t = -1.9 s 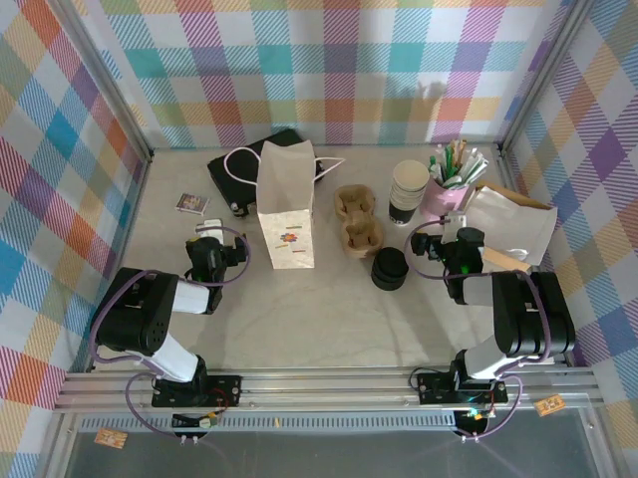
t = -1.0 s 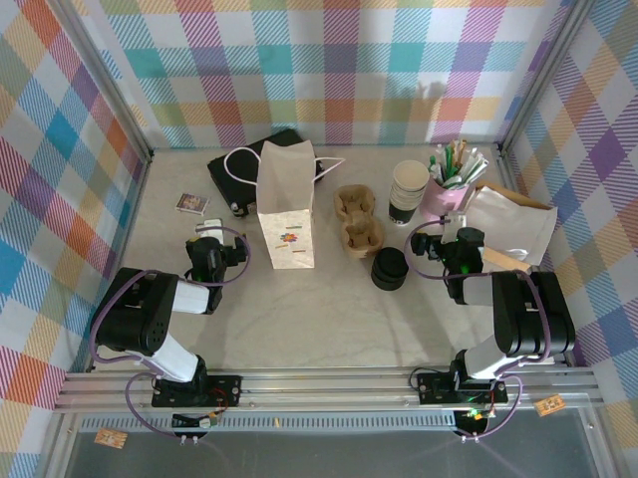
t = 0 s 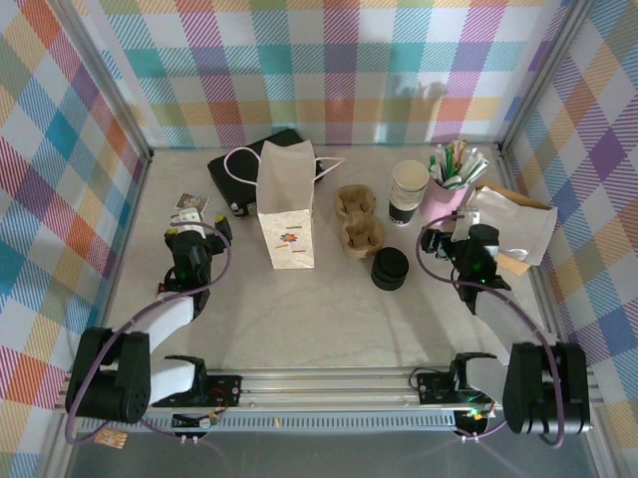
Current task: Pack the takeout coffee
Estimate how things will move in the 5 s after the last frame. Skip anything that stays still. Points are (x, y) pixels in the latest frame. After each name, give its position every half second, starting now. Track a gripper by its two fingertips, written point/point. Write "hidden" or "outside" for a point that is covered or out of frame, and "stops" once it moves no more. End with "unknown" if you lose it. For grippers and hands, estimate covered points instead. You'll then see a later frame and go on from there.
paper coffee cup: (408, 185) (408, 185) (408, 185) (408, 185) (408, 185) (408, 185) (408, 186) (409, 182) (410, 176) (412, 169) (412, 166)
robot's left gripper: (181, 227)/(216, 218) (137, 179)/(169, 160) (215, 133)/(253, 134) (309, 165)/(335, 192) (317, 171)/(343, 200) (322, 180)/(347, 212) (323, 180)/(347, 213) (323, 180)/(347, 213) (320, 179)/(346, 211) (314, 164)/(344, 192) (307, 153)/(340, 175)
robot's right gripper: (428, 228)/(457, 228) (456, 182)/(474, 188) (438, 153)/(453, 161) (430, 174)/(437, 177) (425, 181)/(432, 184) (428, 179)/(430, 180) (425, 184)/(428, 185) (428, 179)/(428, 179) (429, 172)/(430, 173) (434, 164)/(435, 164) (439, 158)/(439, 158)

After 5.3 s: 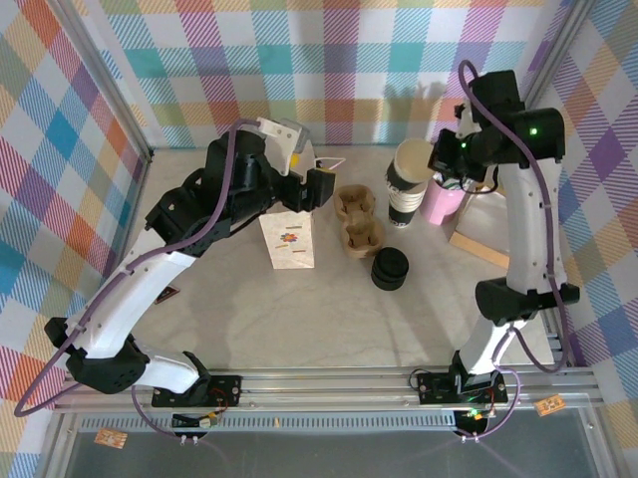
paper coffee cup: (411, 166) (387, 224) (364, 282) (340, 292) stops
robot's left gripper: (298, 160)/(331, 174) (277, 202)/(304, 207) (267, 247)/(291, 250) (266, 257)/(290, 260) (266, 258)/(291, 261) (266, 256)/(291, 259) (267, 246)/(294, 253) (288, 230)/(323, 245) (341, 231)/(369, 244) (346, 232)/(371, 238) (341, 241)/(368, 247)
robot's right gripper: (434, 166)/(434, 166) (396, 237)/(397, 237) (380, 285)/(381, 285) (351, 278)/(352, 278) (348, 282)/(348, 281) (345, 285)/(354, 281) (348, 275)/(366, 268) (373, 244)/(413, 240) (401, 254)/(431, 258) (394, 258)/(421, 264) (390, 260)/(418, 265)

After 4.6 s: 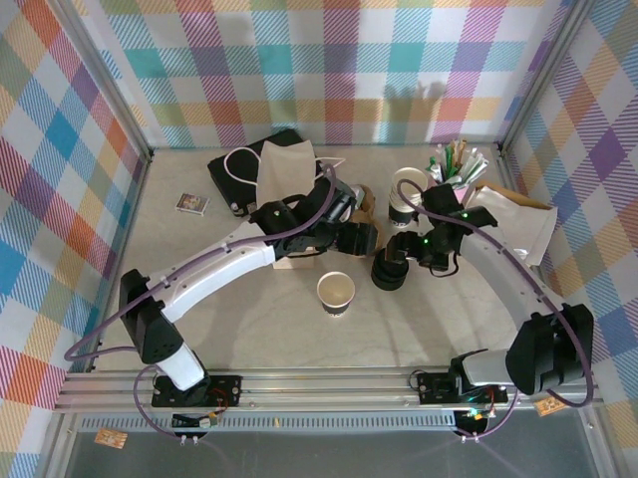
robot's left gripper: (345, 234)/(371, 240) (340, 242)/(367, 247) (339, 244)/(366, 250) (339, 244)/(366, 250) (339, 244)/(367, 250) (338, 245)/(367, 250) (336, 248)/(365, 254) (335, 247)/(364, 253) (335, 246)/(363, 251) (321, 236)/(350, 242) (297, 235)/(327, 239)
robot's right gripper: (392, 258)/(420, 264) (389, 261)/(418, 266) (386, 257)/(414, 261) (385, 258)/(412, 262) (383, 257)/(410, 260) (381, 261)/(408, 263) (381, 263)/(407, 264) (385, 263)/(408, 263) (388, 257)/(411, 258) (390, 254)/(414, 254) (385, 253)/(408, 252)

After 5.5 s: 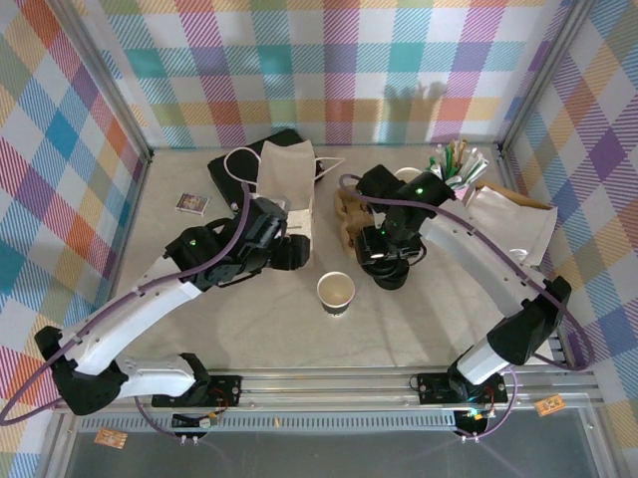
black cup lid: (380, 262) (360, 274) (341, 278) (337, 280) (337, 282) (336, 285) stops
robot's left gripper: (273, 243)/(302, 246) (258, 263)/(284, 266) (245, 276)/(270, 277) stops
robot's right gripper: (368, 258)/(394, 255) (349, 272)/(376, 265) (327, 278)/(352, 270) (324, 281)/(348, 273) (324, 284)/(349, 276) (324, 288)/(348, 280) stops

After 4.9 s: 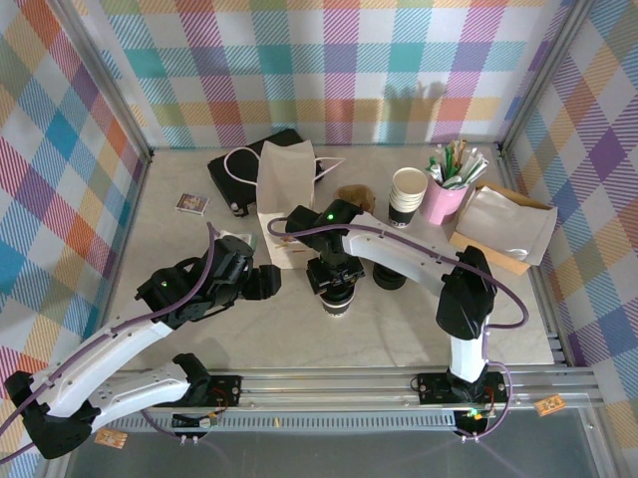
robot's left gripper: (248, 274)/(274, 275) (248, 274)/(274, 275) (248, 274)/(274, 275) (249, 275)/(275, 275) (249, 275)/(275, 275) (249, 275)/(275, 275) (249, 277)/(275, 277) (250, 277)/(276, 277) (251, 278)/(278, 279) (255, 280)/(275, 281) (282, 287)/(297, 287)
robot's right gripper: (324, 289)/(348, 280) (325, 291)/(349, 282) (326, 293)/(351, 284) (322, 287)/(347, 278) (324, 291)/(349, 282) (322, 291)/(347, 283) (323, 292)/(349, 283) (323, 294)/(351, 285) (322, 296)/(354, 284) (318, 282)/(347, 273) (361, 280)/(376, 279)

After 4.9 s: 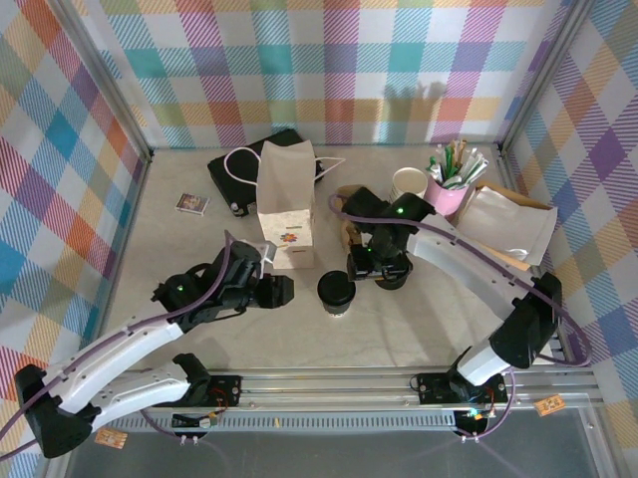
robot's left gripper: (277, 287)/(292, 288) (301, 286)/(313, 285) (309, 287)/(319, 286) (312, 286)/(321, 285) (313, 287)/(322, 285) (314, 288)/(322, 286) (314, 287)/(322, 286) (314, 281)/(324, 280) (312, 273)/(324, 272) (316, 274)/(332, 275) (316, 279)/(332, 280)
robot's right gripper: (356, 278)/(373, 277) (360, 281)/(371, 282) (356, 279)/(367, 280) (354, 278)/(364, 280) (353, 281)/(362, 282) (352, 281)/(359, 283) (353, 282)/(358, 284) (354, 278)/(362, 280) (356, 282)/(364, 285) (352, 301)/(360, 304) (350, 297)/(358, 301)

